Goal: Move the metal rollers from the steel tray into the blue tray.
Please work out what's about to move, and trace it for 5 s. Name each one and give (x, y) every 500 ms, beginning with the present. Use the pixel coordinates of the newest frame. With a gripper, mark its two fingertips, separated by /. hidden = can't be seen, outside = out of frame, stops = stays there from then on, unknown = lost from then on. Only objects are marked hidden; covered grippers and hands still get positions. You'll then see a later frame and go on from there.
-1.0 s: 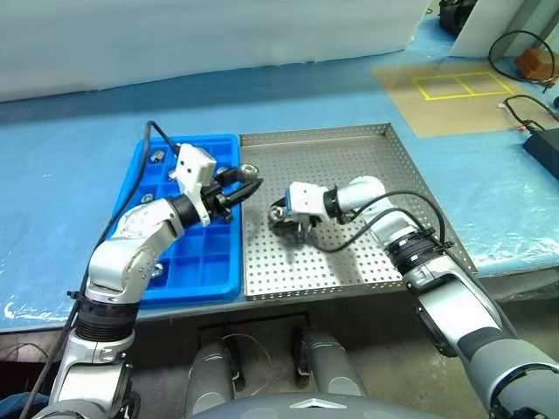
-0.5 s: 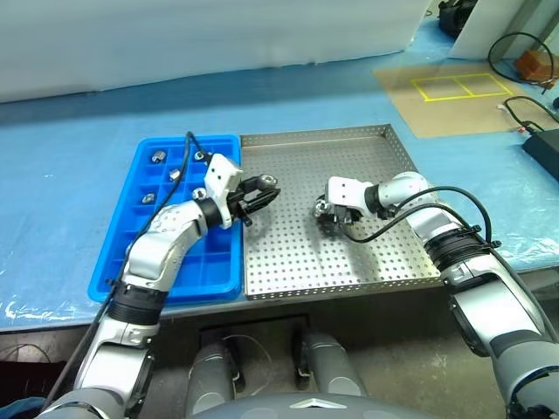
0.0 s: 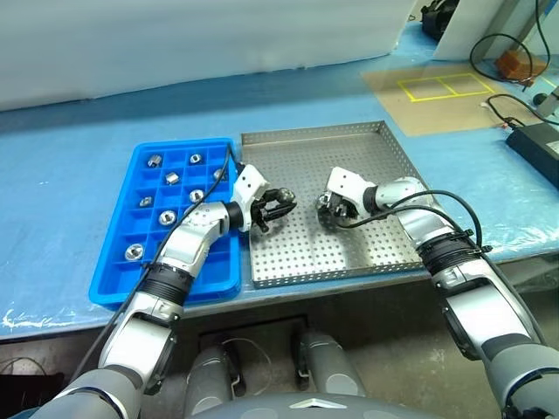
metal roller: (285, 196) (276, 198) (275, 202) (266, 214) (273, 209) (273, 209) (267, 210) hidden hidden hidden hidden
metal roller: (324, 202) (313, 201) (303, 205) (301, 205) (302, 203) (307, 202) (302, 203) (270, 209) (231, 216) (192, 223) (204, 224)
left gripper: (286, 191)/(296, 204) (277, 192)/(287, 205) (276, 195)/(285, 210) (266, 173)/(284, 198) (236, 171)/(258, 194) (223, 180)/(246, 200) (218, 187)/(241, 206) (188, 186)/(217, 205) (153, 185)/(188, 202) (119, 183)/(159, 200) (132, 186)/(172, 203)
right gripper: (321, 197)/(319, 214) (313, 193)/(307, 216) (299, 179)/(286, 202) (298, 177)/(285, 200) (299, 182)/(286, 207) (305, 184)/(290, 209) (302, 196)/(294, 211) (270, 202)/(264, 219) (231, 208)/(226, 227) (192, 214)/(189, 235) (204, 201)/(203, 226)

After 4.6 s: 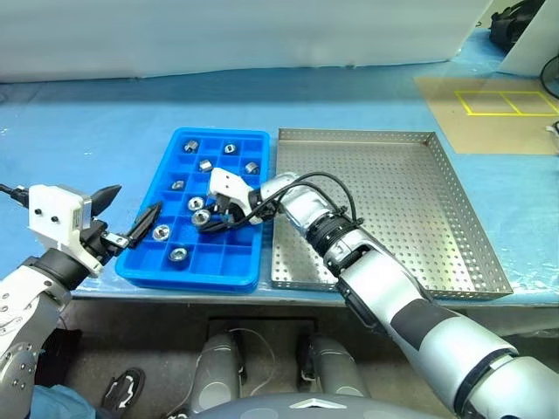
metal roller: hidden hidden hidden (306, 211) (291, 211) (287, 208) (277, 203) (240, 211) (236, 251) (227, 268) (230, 268)
metal roller: (201, 218) (205, 225) (210, 232) (207, 235) (192, 241) (185, 242) (186, 241) (196, 237) (203, 234) stops
left gripper: (121, 186)/(162, 203) (135, 186)/(174, 203) (149, 185)/(185, 203) (189, 187)/(216, 207) (223, 193)/(244, 217) (219, 199)/(239, 224) (204, 213)/(223, 239) (169, 233)/(194, 259) (168, 246)/(195, 271) (168, 233)/(196, 257) (175, 187)/(206, 206)
right gripper: (202, 209)/(197, 230) (205, 199)/(204, 225) (208, 189)/(211, 221) (239, 174)/(238, 208) (277, 182)/(269, 213) (281, 195)/(273, 221) (268, 199)/(263, 216) (225, 208)/(224, 227) (220, 247)/(223, 267) (206, 234)/(207, 259) (228, 169)/(222, 190)

